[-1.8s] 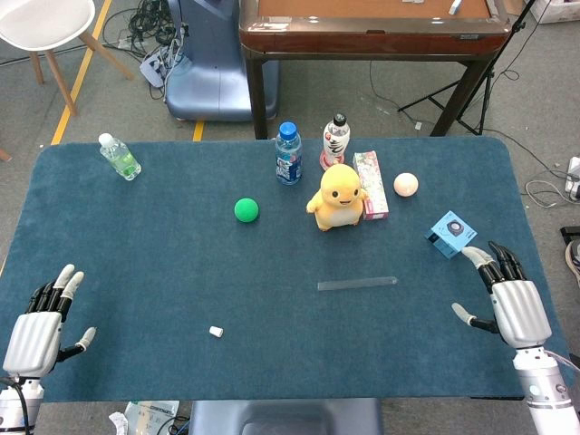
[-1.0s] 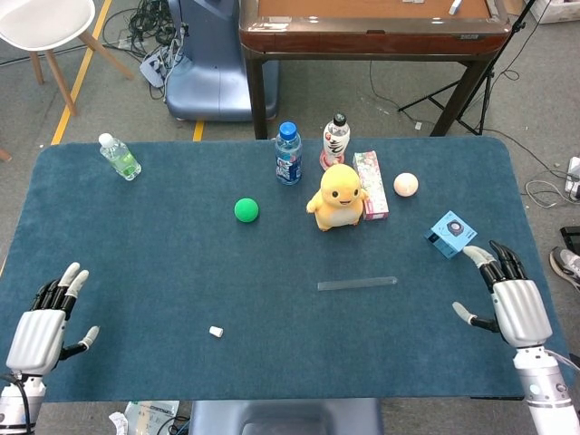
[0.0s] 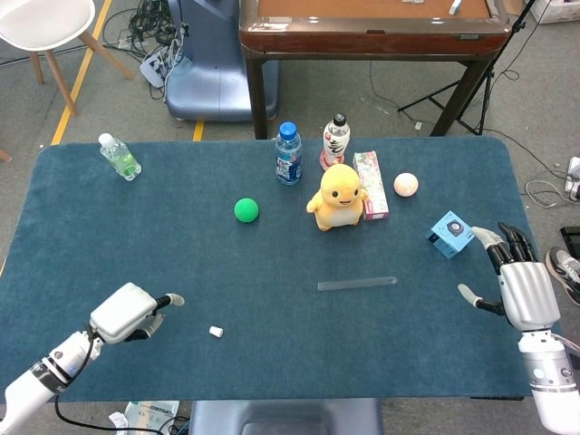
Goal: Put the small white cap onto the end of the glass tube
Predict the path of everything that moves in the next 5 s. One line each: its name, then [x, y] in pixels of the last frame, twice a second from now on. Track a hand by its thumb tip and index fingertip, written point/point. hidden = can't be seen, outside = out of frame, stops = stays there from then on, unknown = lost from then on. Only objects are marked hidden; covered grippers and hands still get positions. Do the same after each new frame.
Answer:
left robot hand: [162, 316]/[182, 303] [188, 342]/[214, 329] [204, 351]/[232, 337] [199, 348]/[226, 334] [194, 345]/[220, 330] [188, 343]/[214, 327] [190, 340]/[214, 324] [199, 339]/[217, 320] [199, 335]/[214, 319] [201, 335]/[214, 320] [204, 333]/[213, 321]
right robot hand: [459, 286]/[473, 229] [456, 285]/[467, 228] [459, 285]/[471, 230] [460, 286]/[474, 231] [461, 286]/[475, 231] [460, 287]/[474, 230] [461, 287]/[476, 231] [464, 288]/[479, 232] [465, 288]/[480, 232] [467, 289]/[482, 233] [469, 289]/[485, 233]

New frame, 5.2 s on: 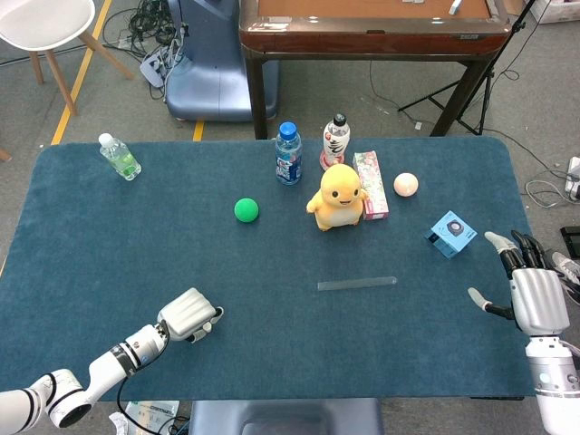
small white cap: [207, 327] [207, 327] [204, 320] [191, 302] [181, 298] [178, 299] stops
left robot hand: [205, 332]/[213, 322] [205, 332]/[213, 322] [202, 325]/[208, 315] [189, 308]/[194, 297] [179, 304]/[182, 292] [176, 305]/[179, 293] stops
right robot hand: [469, 289]/[486, 234] [470, 289]/[488, 234] [464, 288]/[479, 232] [422, 287]/[421, 233] [383, 285]/[377, 251] [358, 286]/[355, 266] [345, 288]/[344, 275] [343, 289]/[344, 278] [346, 290]/[347, 279] [354, 289]/[355, 278] [360, 288]/[360, 275]

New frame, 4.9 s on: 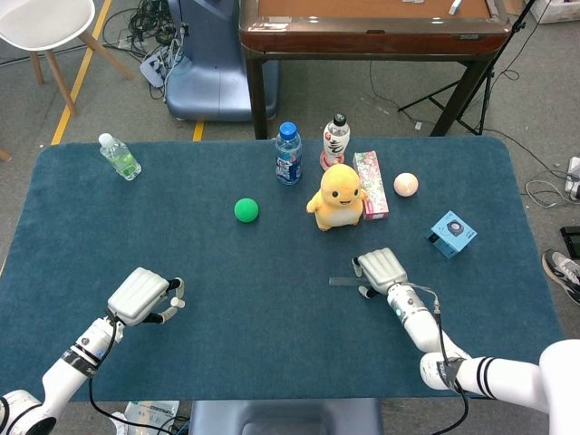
small white cap: [178, 303] [177, 301] [166, 277] [165, 256] [183, 258] [197, 264] [202, 266] [204, 266] [204, 267] [210, 270] [249, 272]
clear glass tube: [368, 282] [366, 281] [337, 278] [285, 273] [260, 272] [254, 272] [252, 273] [251, 274] [249, 274] [256, 274] [292, 272]
left robot hand: [176, 309]/[179, 296] [175, 307]/[179, 295] [164, 284]/[166, 272] [162, 262]/[162, 250] [180, 265]/[181, 252] [194, 270]/[196, 258] [200, 272]/[201, 259] [202, 273]/[203, 261] [203, 274]/[204, 262] [199, 274]/[210, 230] [183, 272]/[193, 219]
right robot hand: [360, 288]/[360, 275] [360, 286]/[362, 275] [330, 283]/[330, 272] [274, 278]/[274, 267] [248, 277]/[247, 266] [241, 277]/[240, 266] [240, 278]/[239, 267] [238, 279]/[238, 267] [236, 279]/[235, 268] [245, 280]/[244, 268] [285, 277]/[285, 267]

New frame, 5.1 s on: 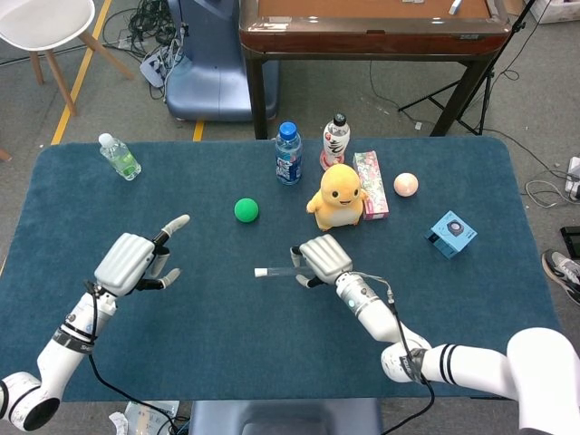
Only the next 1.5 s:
small white cap: [261, 272] [271, 277] stops
left robot hand: [179, 271]/[188, 217] [177, 276]/[188, 224] [177, 279]/[188, 226] [151, 278]/[159, 226]
right robot hand: [297, 276]/[297, 266] [306, 280]/[306, 270] [309, 278]/[299, 254] [342, 266]/[331, 234]

